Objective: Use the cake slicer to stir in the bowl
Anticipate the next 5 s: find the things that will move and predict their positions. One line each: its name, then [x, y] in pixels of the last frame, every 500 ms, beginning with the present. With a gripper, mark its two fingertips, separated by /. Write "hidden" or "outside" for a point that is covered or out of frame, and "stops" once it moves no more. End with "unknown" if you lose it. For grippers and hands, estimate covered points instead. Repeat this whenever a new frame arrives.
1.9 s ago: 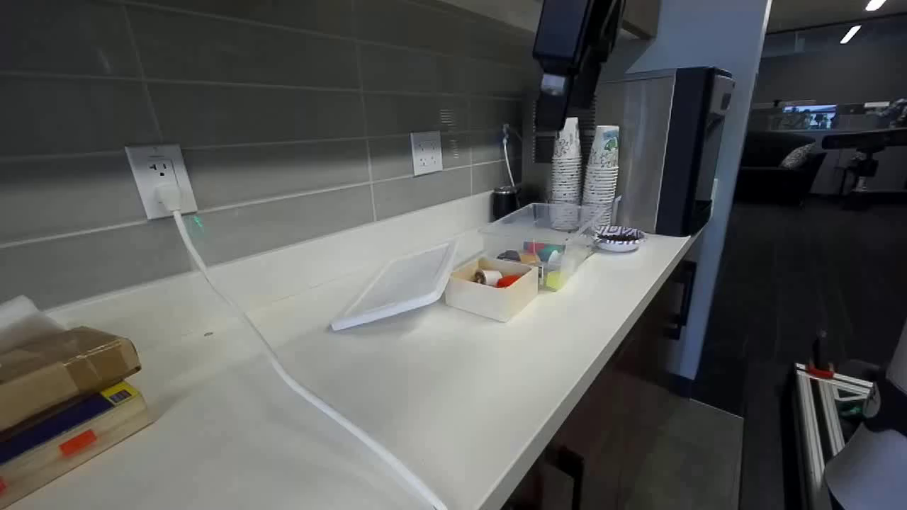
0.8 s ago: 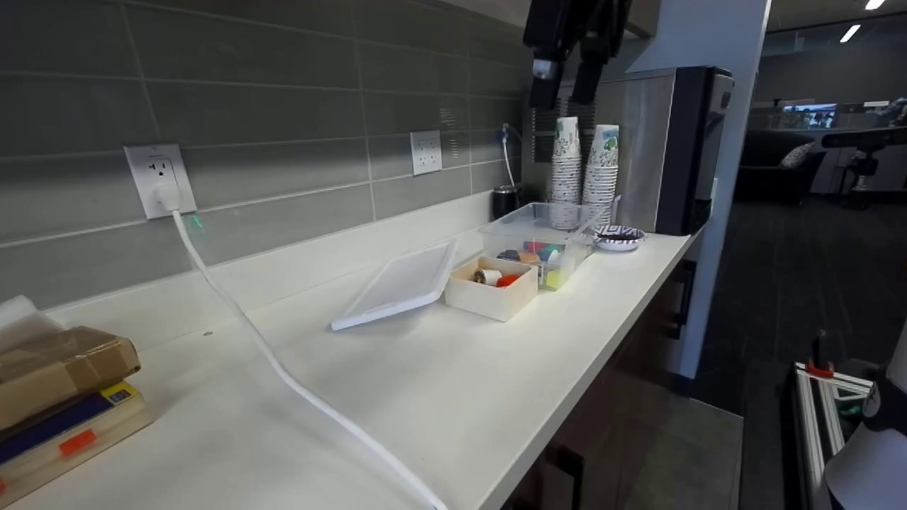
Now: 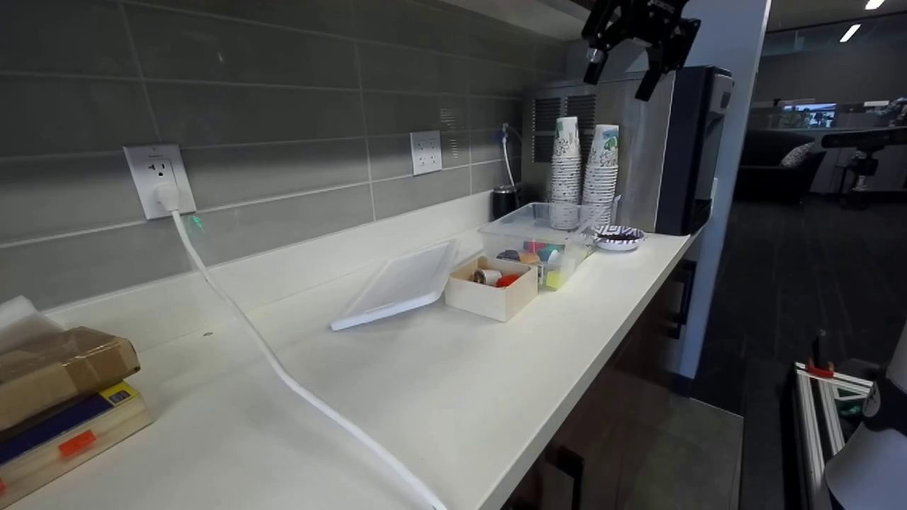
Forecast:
gripper: [639, 101]/[591, 88] [655, 118]/[610, 96] [649, 156]/[606, 138] [665, 193]/[621, 179] [672, 212]/[629, 199] [657, 224]/[617, 211] [648, 233]/[610, 220] [640, 239]/[603, 225] [637, 242]/[601, 228] [630, 239]/[595, 224] [630, 239]/[594, 224]

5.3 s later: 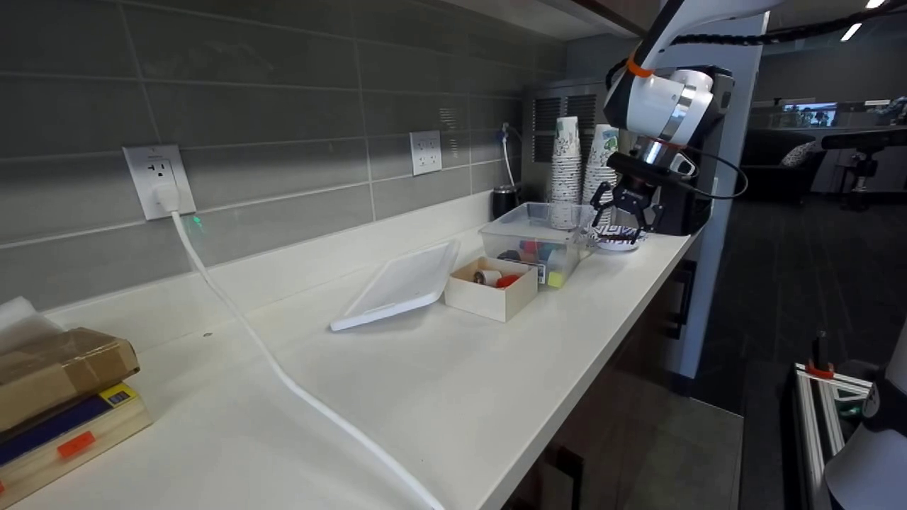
metal cake slicer: [585, 254] [585, 254] [585, 254] [585, 254] [585, 254] [585, 254] [588, 252] [590, 249] [594, 242] [602, 232] [612, 221]
clear plastic bin with toys: [537, 244] [535, 243] [519, 241] stops
gripper: [631, 243]/[595, 228] [626, 252]/[591, 236] [602, 245]/[570, 228] [601, 242]/[571, 225] [611, 244]/[581, 228] [610, 257]/[580, 243] [601, 255]/[589, 250] [597, 252]/[596, 252] [600, 247]/[599, 246] [607, 230]/[606, 229] [618, 214]/[617, 213]

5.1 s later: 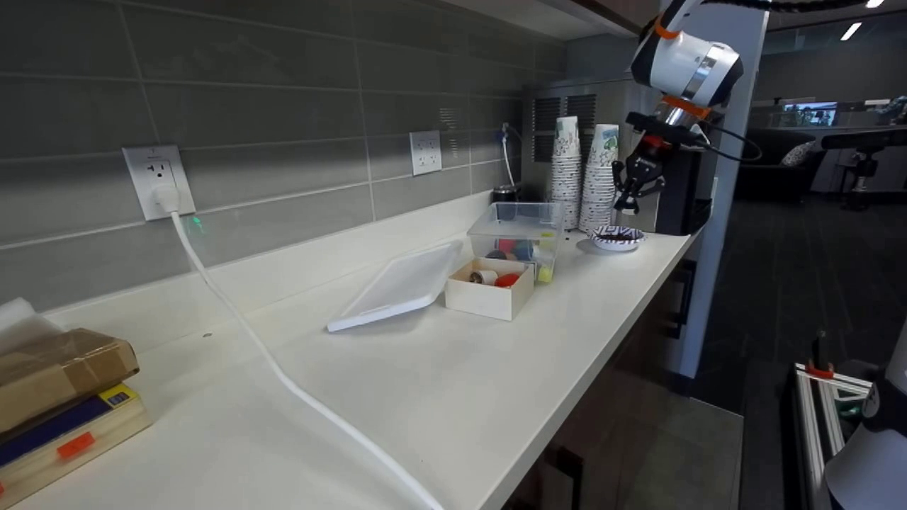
metal cake slicer: [614, 220] [609, 218] [604, 224] [606, 228] [612, 228] [617, 228] [610, 228] [600, 233] [600, 237] [604, 239] [616, 237]
gripper: [619, 211]/[618, 211] [607, 208]/[606, 207] [601, 222]/[600, 221] [603, 227]/[602, 227] [608, 225]/[607, 224] [613, 225]/[612, 225] [602, 228]/[601, 228] [591, 237]/[589, 237] [588, 243]/[587, 243] [603, 245]/[602, 245] [619, 239]/[618, 239]

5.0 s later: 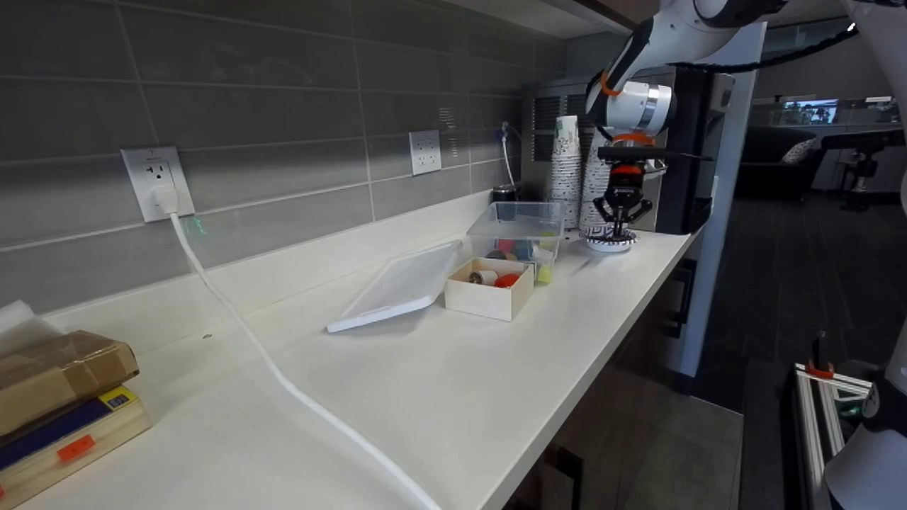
gripper: [619, 239]/[618, 239] [620, 236]/[618, 236] [630, 228]/[629, 228] [621, 221]/[620, 221] [603, 219]/[601, 219] [606, 230]/[604, 230] [620, 224]/[618, 224] [609, 225]/[608, 224] [614, 230]/[612, 230] [627, 233]/[625, 233] [604, 235]/[603, 234]

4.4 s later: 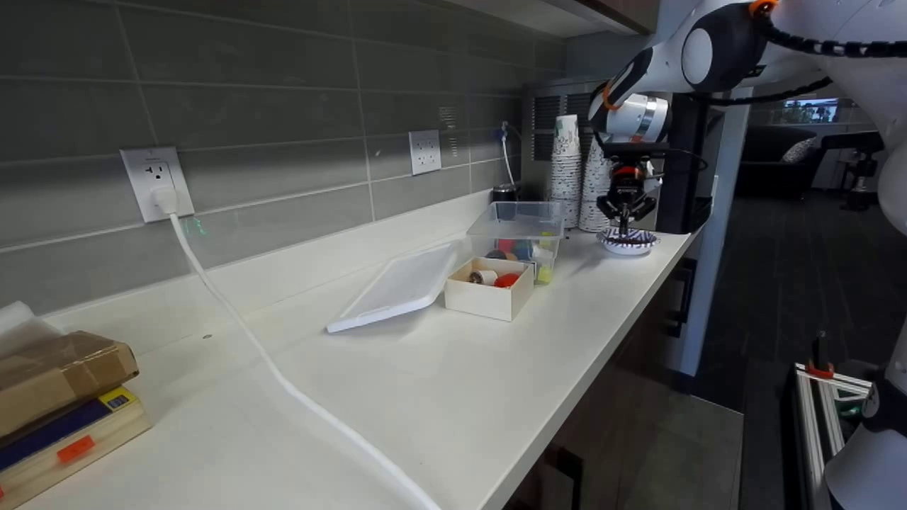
metal cake slicer: [624, 235] [614, 235] [605, 235] [597, 235] [604, 236] [612, 237] [607, 237] [601, 237] [614, 241] stops
patterned paper bowl: [628, 242] [620, 242] [612, 242] stops
gripper: [627, 233]/[625, 233] [610, 235]/[609, 235] [594, 236]/[593, 236] [600, 234]/[599, 234] [618, 236]/[616, 236] [618, 233]/[616, 233] [610, 232]/[608, 231] [604, 234]/[603, 234] [619, 240]/[618, 240] [629, 241]/[627, 241] [633, 239]/[631, 239]

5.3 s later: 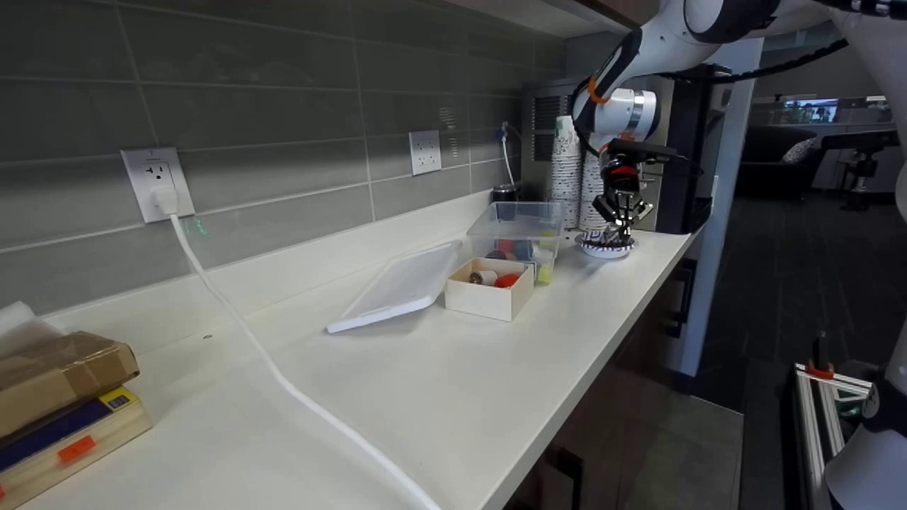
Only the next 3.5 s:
metal cake slicer: [618, 242] [613, 238] [614, 239] [613, 241] [607, 242] [597, 248] [588, 253] [580, 258]
gripper: [628, 238]/[627, 238] [619, 235]/[618, 235] [623, 235]/[622, 235] [627, 238]/[626, 238] [613, 239]/[612, 238] [597, 250]/[595, 250] [597, 255]/[585, 255] [610, 255]/[576, 254]

